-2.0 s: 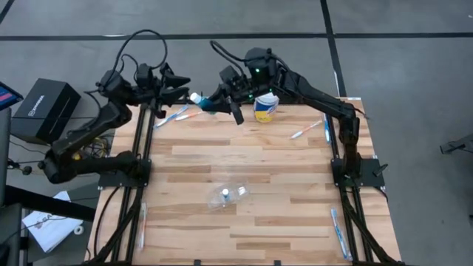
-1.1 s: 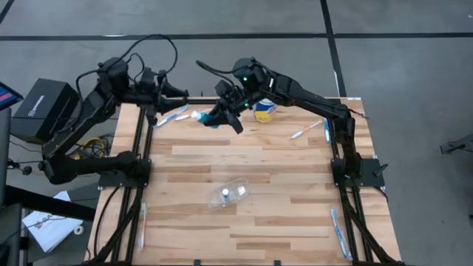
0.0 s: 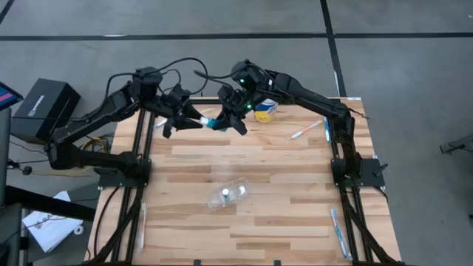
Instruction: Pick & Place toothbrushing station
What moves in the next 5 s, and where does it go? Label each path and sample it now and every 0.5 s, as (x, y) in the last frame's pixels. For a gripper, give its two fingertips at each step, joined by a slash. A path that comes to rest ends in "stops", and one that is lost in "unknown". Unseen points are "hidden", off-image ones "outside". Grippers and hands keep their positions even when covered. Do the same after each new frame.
small teal mouthwash bottle: (213, 125) (211, 124) (212, 121) (211, 121) (211, 121) (211, 122) (211, 122) (212, 124) (214, 137) (215, 150) (217, 163)
robot's left gripper: (205, 120)/(202, 126) (204, 115)/(202, 122) (204, 115)/(202, 122) (204, 116)/(202, 123) (204, 115)/(203, 121) (204, 115)/(203, 121) (204, 115)/(203, 119) (204, 116)/(204, 119) (202, 123)/(201, 127) (211, 147)/(210, 151) (214, 163)/(213, 167)
robot's right gripper: (213, 127)/(213, 125) (211, 127)/(211, 125) (212, 125)/(212, 124) (211, 126)/(211, 124) (211, 126)/(211, 124) (211, 128)/(211, 126) (211, 128)/(210, 126) (211, 126)/(210, 118) (219, 92)/(218, 85) (249, 65)/(248, 57) (266, 63)/(265, 54)

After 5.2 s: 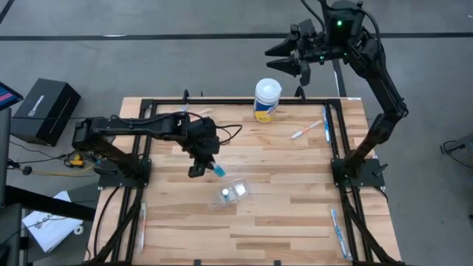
small teal mouthwash bottle: (217, 168) (216, 174) (225, 174) (224, 178) (225, 179) (227, 181) (226, 183) stops
robot's left gripper: (214, 164)/(213, 168) (213, 170)/(212, 174) (223, 169)/(221, 173) (222, 174)/(220, 178) (223, 174)/(220, 178) (225, 178)/(222, 182) stops

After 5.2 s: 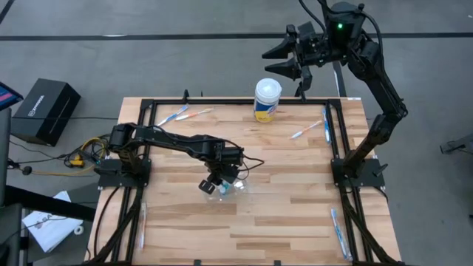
robot's left gripper: (225, 179)/(222, 183) (225, 179)/(222, 183) (226, 179)/(222, 185) (227, 176)/(221, 185) (241, 158)/(237, 168) (197, 73)/(203, 81) (205, 100)/(210, 107) (199, 99)/(204, 104) (198, 106)/(203, 111) (198, 107)/(202, 112) (198, 112)/(203, 117)
robot's right gripper: (265, 68)/(262, 58) (265, 70)/(262, 59) (265, 70)/(262, 59) (265, 70)/(262, 59) (266, 67)/(263, 56) (268, 55)/(266, 43) (267, 54)/(265, 43) (268, 41)/(269, 31) stops

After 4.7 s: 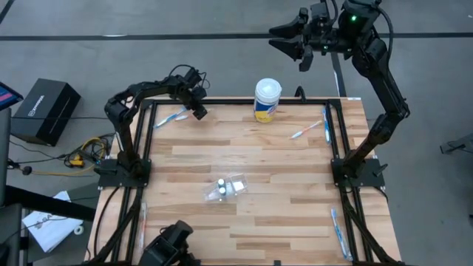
wrapped orange toothbrush: (194, 115) (194, 115) (194, 116) (195, 98) (196, 75) (198, 79) (201, 122) (204, 165) (203, 182) (201, 182) (206, 185)
robot's left gripper: (198, 110)/(202, 114) (198, 112)/(202, 117) (199, 115)/(200, 116) (207, 105)/(207, 105) (204, 53)/(204, 53) (204, 85)/(204, 85) (213, 145)/(213, 145) (207, 176)/(207, 176) (204, 180)/(204, 180) (202, 179)/(202, 179) (204, 185)/(204, 185)
robot's right gripper: (269, 41)/(269, 32) (269, 41)/(269, 32) (269, 41)/(269, 32) (269, 41)/(269, 32) (273, 39)/(273, 29) (275, 46)/(272, 35) (266, 58)/(263, 48) (256, 68)/(255, 60) stops

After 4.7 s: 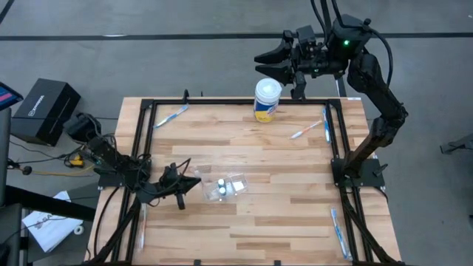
wrapped orange toothbrush: (202, 183) (209, 186) (212, 184) stops
robot's left gripper: (201, 180)/(201, 180) (207, 188)/(207, 188) (207, 187)/(208, 192) (206, 180)/(208, 192) (197, 146)/(201, 154) (195, 128)/(200, 134) (205, 120)/(210, 125) (205, 114)/(209, 121) (207, 119)/(209, 126) (208, 122)/(209, 129) (208, 122)/(209, 129)
robot's right gripper: (255, 67)/(254, 60) (255, 68)/(254, 60) (255, 68)/(254, 60) (255, 71)/(254, 60) (258, 65)/(257, 54) (268, 49)/(267, 39) (271, 43)/(272, 35) (281, 56)/(289, 55) (290, 70)/(299, 72) (296, 91)/(304, 94) (301, 112)/(308, 116)

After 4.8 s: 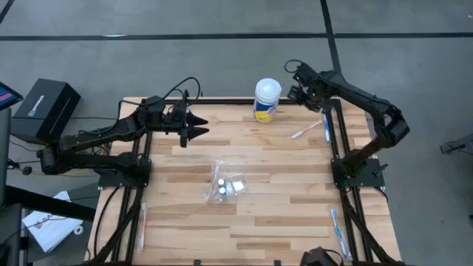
wrapped orange toothbrush: (307, 129) (307, 129) (307, 129) (307, 129) (307, 130) (307, 129) (302, 130) (291, 132) (273, 112) (246, 93) (227, 91)
robot's left gripper: (208, 122)/(209, 130) (208, 122)/(209, 129) (208, 124)/(209, 131) (208, 125)/(209, 132) (208, 127)/(208, 134) (208, 127)/(208, 133) (208, 127)/(209, 133) (208, 126)/(209, 133) (209, 109)/(209, 114) (213, 77)/(209, 81) (219, 67)/(214, 72)
robot's right gripper: (300, 105)/(308, 108) (303, 120)/(309, 125) (298, 124)/(304, 129) (298, 127)/(304, 131) (299, 130)/(305, 134) (300, 135)/(303, 138) (296, 135)/(296, 135) (288, 140)/(288, 140) (274, 120)/(274, 120) (243, 107)/(243, 106) (225, 103)/(225, 103)

